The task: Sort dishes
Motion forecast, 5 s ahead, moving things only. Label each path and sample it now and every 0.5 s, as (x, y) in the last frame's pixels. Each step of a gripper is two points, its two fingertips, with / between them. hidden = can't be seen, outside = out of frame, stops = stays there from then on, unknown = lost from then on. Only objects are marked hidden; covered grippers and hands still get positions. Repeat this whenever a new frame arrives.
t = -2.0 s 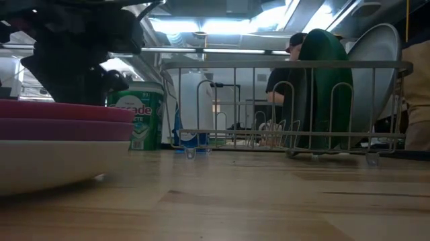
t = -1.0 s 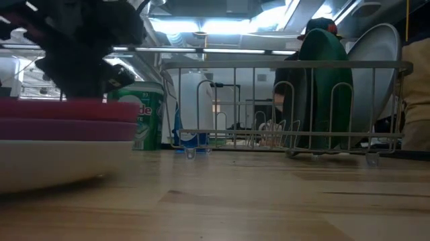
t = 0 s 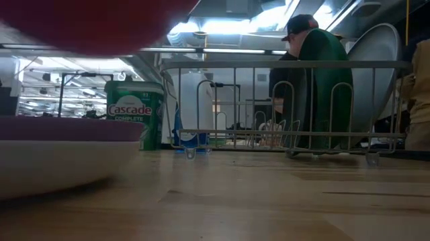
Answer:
pink plate: (94, 10) (170, 1) (206, 4) (241, 6) (264, 17) (278, 35) (285, 48) (288, 58) (291, 66) (291, 67) (291, 71)
robot's left gripper: outside outside outside outside outside (273, 27)/(273, 27) (279, 36)/(279, 36) (280, 38)/(280, 38) (281, 41)/(281, 41) (283, 38)/(283, 38) (285, 42)/(285, 42)

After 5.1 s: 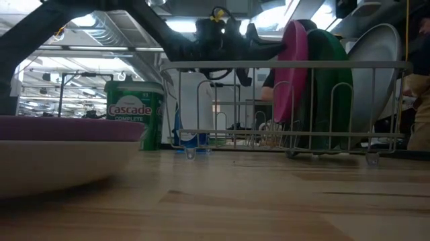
pink plate: (291, 72) (293, 62) (296, 60) (297, 56) (298, 51) (296, 54) (297, 62) stops
robot's left gripper: (286, 45)/(286, 45) (285, 34)/(285, 34) (289, 36)/(289, 36) (291, 35)/(291, 35) (290, 29)/(290, 29) (289, 30)/(289, 30) (291, 40)/(291, 40) (292, 49)/(292, 49) (294, 41)/(294, 41) stops
robot's right gripper: outside outside outside outside outside/(306, 0) (301, 8)/(302, 20) (296, 16)/(298, 27) (296, 16)/(298, 27) (298, 13)/(299, 24) (301, 7)/(301, 19) (306, 3)/(305, 15)

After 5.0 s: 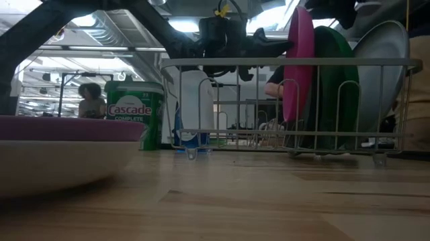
pink plate: (299, 64) (288, 68) (295, 52) (295, 46) (298, 51) (304, 53) (328, 49) (329, 61) (330, 60) (321, 69) (307, 96)
wire dish rack: (290, 108) (290, 108) (290, 108) (291, 107) (295, 105) (301, 104) (312, 104) (315, 104) stops
green plate: (329, 90) (328, 90) (329, 90) (330, 89) (336, 88) (342, 87) (353, 86) (356, 86) stops
large light grey plate: (374, 85) (374, 85) (374, 85) (375, 85) (381, 84) (388, 83) (398, 84) (401, 84) stops
small dark grey plate: (302, 108) (302, 108) (302, 108) (303, 108) (307, 108) (312, 107) (325, 107) (328, 106) stops
robot's left gripper: (294, 41)/(294, 41) (294, 42)/(294, 42) (295, 42)/(295, 42) (298, 47)/(298, 47) (298, 49)/(298, 49) (296, 49)/(296, 49) (310, 48)/(310, 48) (310, 60)/(310, 60) (309, 59)/(309, 59) (305, 58)/(305, 58) (296, 83)/(296, 83)
robot's right gripper: (306, 3)/(305, 15) (296, 14)/(297, 25) outside/(296, 1) outside outside outside outside outside/(305, 7) (312, 2)/(311, 13) stops

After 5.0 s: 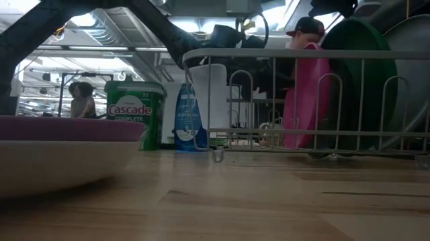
pink plate: (307, 96) (303, 100) (300, 106) (300, 106) (300, 106) (301, 106) (306, 106) stops
purple plate: (67, 132) (67, 132) (67, 132) (67, 132) (67, 132) (67, 132) (66, 132) (61, 131) (63, 121) (74, 73) (87, 21)
cream plate: (63, 166) (63, 166) (63, 166) (63, 166) (63, 166) (63, 166) (62, 166) (57, 165) (54, 163) (51, 161) (51, 161)
robot's left gripper: (296, 83)/(296, 83) (296, 83)/(296, 84) (284, 75)/(283, 74) (244, 53)/(240, 48) (151, 60)/(138, 45) (144, 98)/(124, 90) (115, 127)/(90, 120) (112, 139)/(88, 135) (105, 138)/(104, 138) (153, 85)/(153, 85) outside
robot's right gripper: (312, 2)/(310, 13) outside/(309, 11) outside/(309, 11) outside outside/(304, 17) outside outside outside outside outside outside

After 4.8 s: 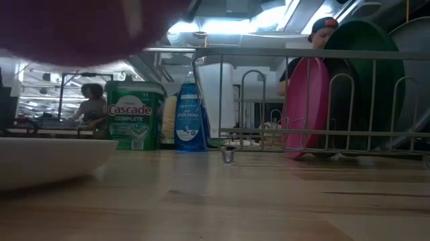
purple plate: (87, 21) hidden (270, 5) (298, 17) (298, 41) (295, 61) (296, 60) (295, 60) (294, 59) (295, 60) (294, 75)
robot's left gripper: (188, 8)/(188, 8) outside outside (273, 7)/(273, 7) (270, 25)/(270, 25) (283, 44)/(283, 44) (283, 33)/(283, 33) (281, 27)/(281, 27) (281, 25)/(281, 25) (282, 24)/(282, 24) (282, 38)/(282, 38)

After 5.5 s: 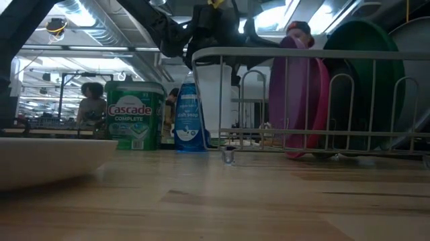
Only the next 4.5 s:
purple plate: (294, 90) (294, 97) (294, 101) (294, 103) (294, 98) (294, 96) (294, 99) (293, 103) stops
robot's left gripper: (283, 48)/(283, 50) (286, 48)/(284, 51) (290, 54)/(288, 57) (286, 62)/(285, 62) (283, 66)/(283, 64) (280, 68)/(281, 64) (277, 77)/(279, 75) (263, 63)/(264, 60) (227, 36)/(223, 29) (146, 39)/(132, 27)

